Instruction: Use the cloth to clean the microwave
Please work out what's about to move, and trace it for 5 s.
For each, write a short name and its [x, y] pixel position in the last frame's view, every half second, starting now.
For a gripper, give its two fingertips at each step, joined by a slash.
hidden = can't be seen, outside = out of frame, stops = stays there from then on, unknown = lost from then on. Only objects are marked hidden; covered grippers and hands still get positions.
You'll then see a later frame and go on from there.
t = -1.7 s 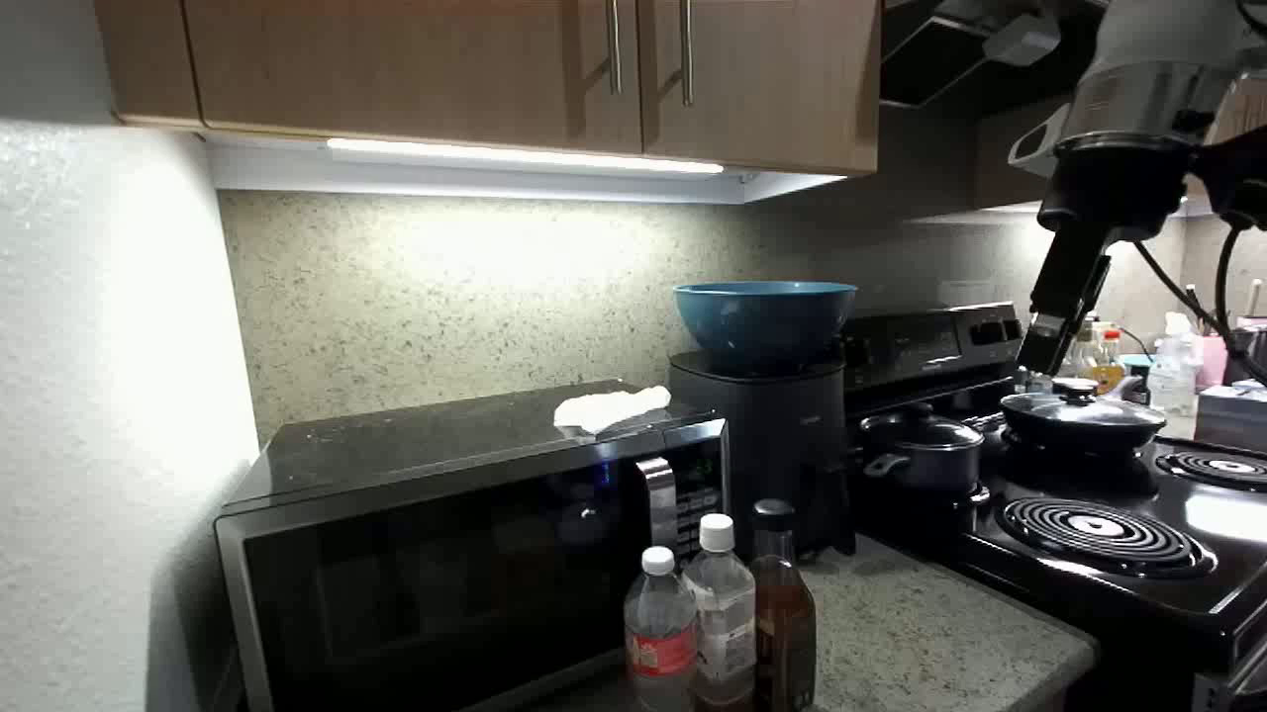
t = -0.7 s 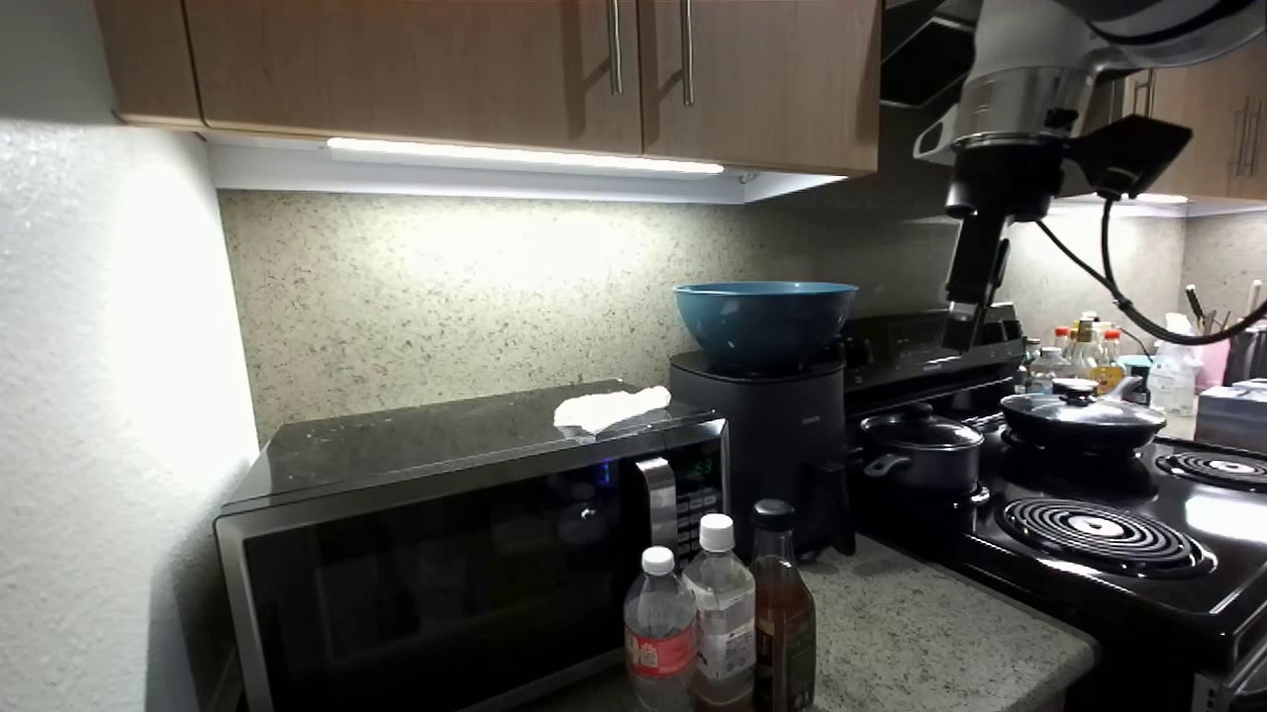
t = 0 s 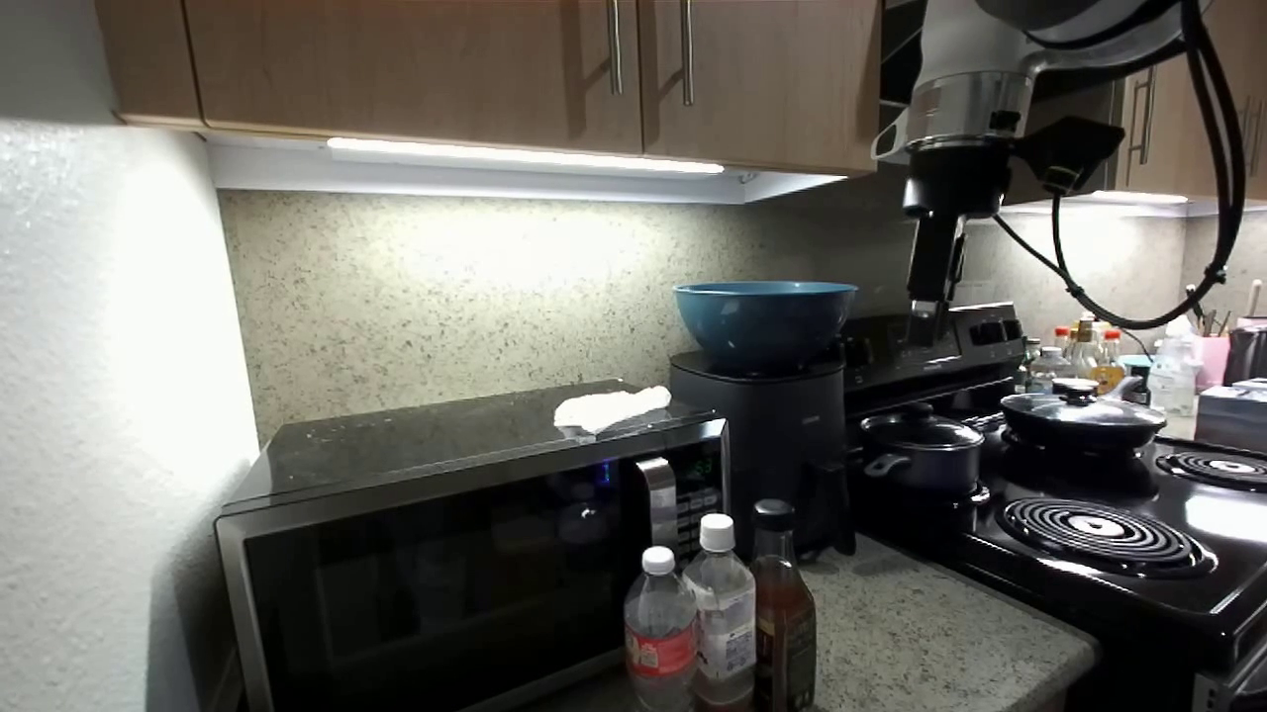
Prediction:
gripper: [932, 340]/[921, 347] [831, 327]/[791, 325] [813, 327]/[764, 331] [752, 338]/[700, 336] [710, 353]/[657, 352] [679, 356]/[624, 356] [642, 381]/[597, 383] [629, 405]/[586, 405] [626, 412]/[590, 411] [610, 415]/[602, 415] [618, 415]/[606, 414]

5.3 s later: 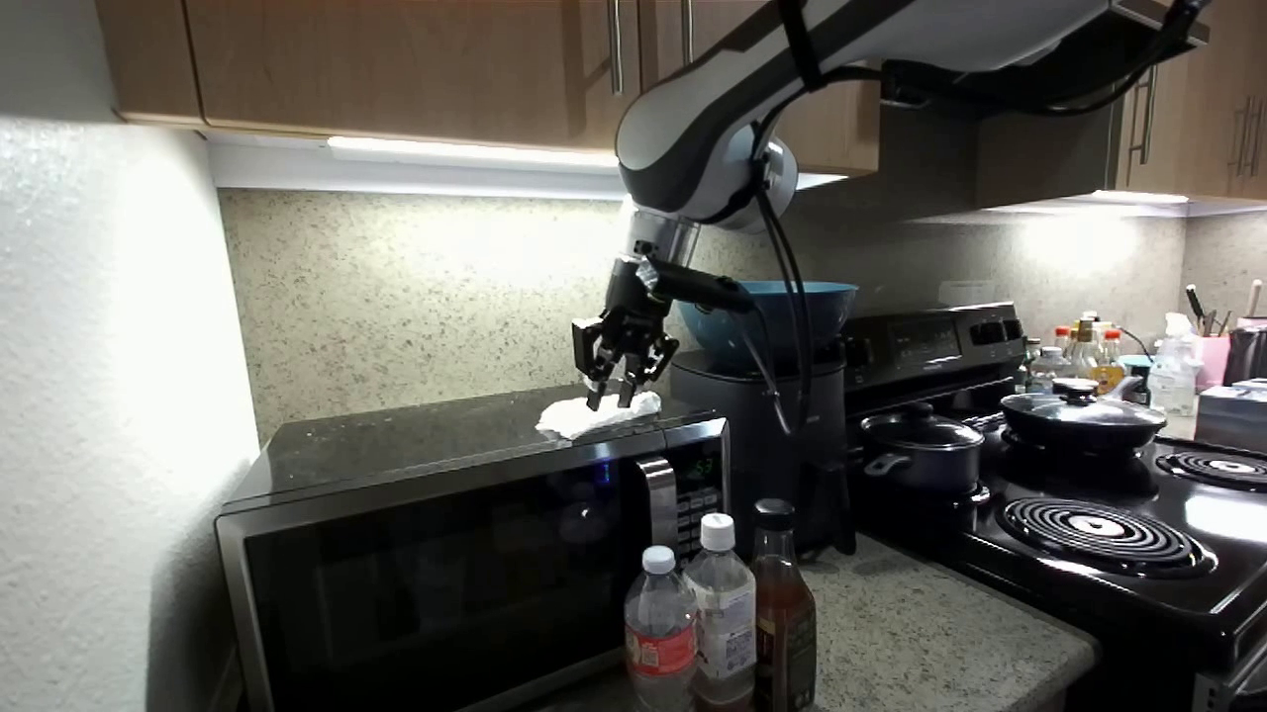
white cloth: [596, 413] [611, 414] [621, 415] [635, 413] [648, 401] [621, 396] [588, 396] [604, 400] [621, 403] [617, 408] [573, 414]
gripper: [621, 412]/[593, 411] [640, 414]/[584, 413] [651, 426]/[604, 426] [663, 421]/[631, 426] [664, 408]/[662, 409] [632, 399]/[628, 400] [589, 404]/[585, 404] [561, 425]/[557, 425] [642, 416]/[637, 416] [622, 419]/[618, 419] [555, 432]/[551, 432]

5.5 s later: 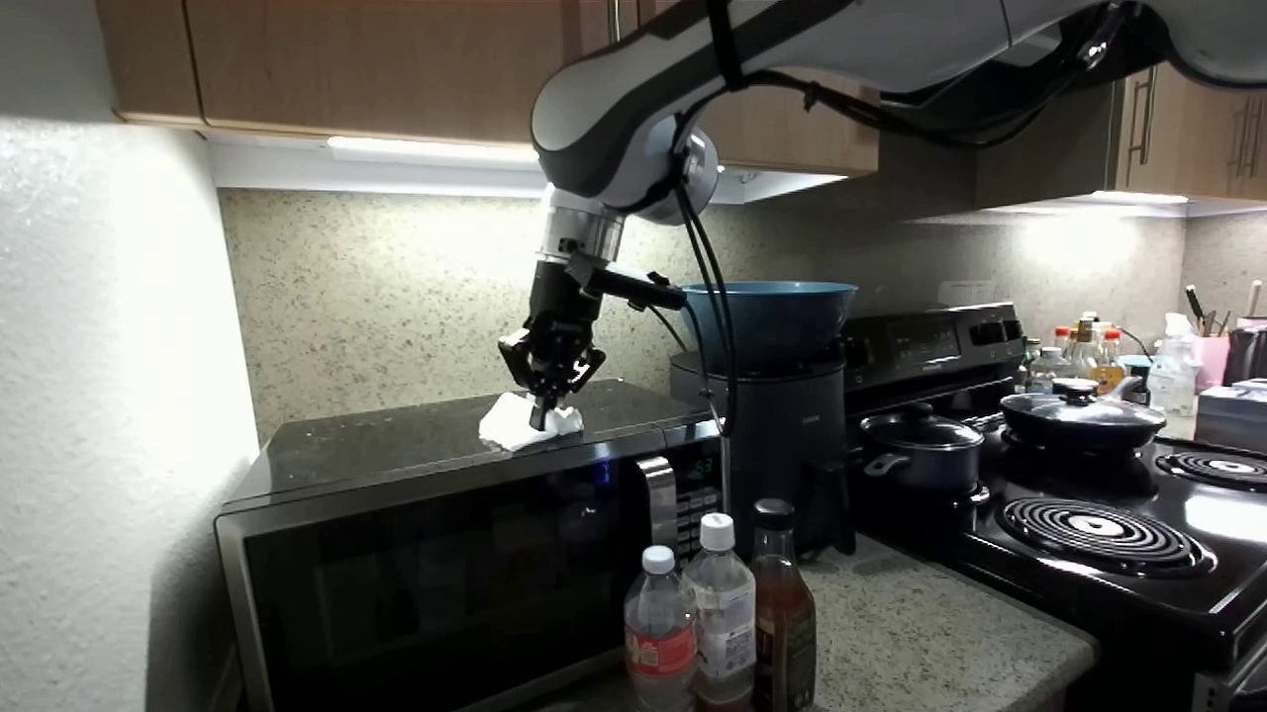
white cloth: [527, 421] [406, 438] [321, 451] [331, 440] [388, 421] [445, 405] [475, 404] [438, 410] [352, 431] [281, 455] [295, 446]
gripper: [543, 430]/[539, 430] [428, 447]/[423, 447] [343, 461]/[338, 461] [353, 452]/[348, 453] [402, 430]/[398, 432] [457, 412]/[454, 414] [487, 408]/[484, 410] [463, 418]/[459, 419] [372, 442]/[368, 442] [303, 469]/[298, 469] [313, 459]/[309, 460]

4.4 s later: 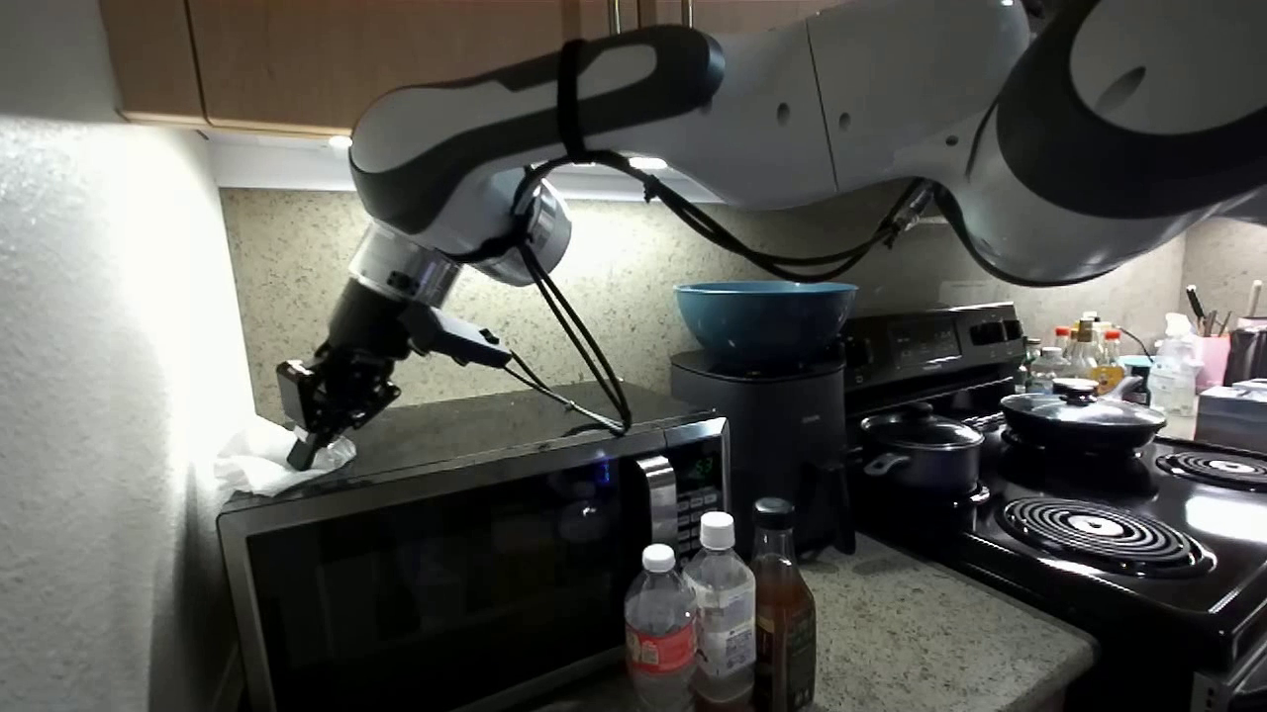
white cloth: [279, 457] [290, 449] [335, 428] [399, 410] [398, 405] [309, 431] [251, 456] [250, 462] [259, 461] [268, 459] [277, 472]
gripper: [306, 468]/[301, 468] [309, 464]/[305, 464] [350, 436]/[346, 437] [427, 410]/[424, 412] [422, 412]/[419, 414] [325, 431]/[320, 432] [240, 454]/[214, 451] [257, 464]/[193, 450] [281, 473]/[172, 449] [287, 472]/[170, 449] [296, 494]/[171, 476]

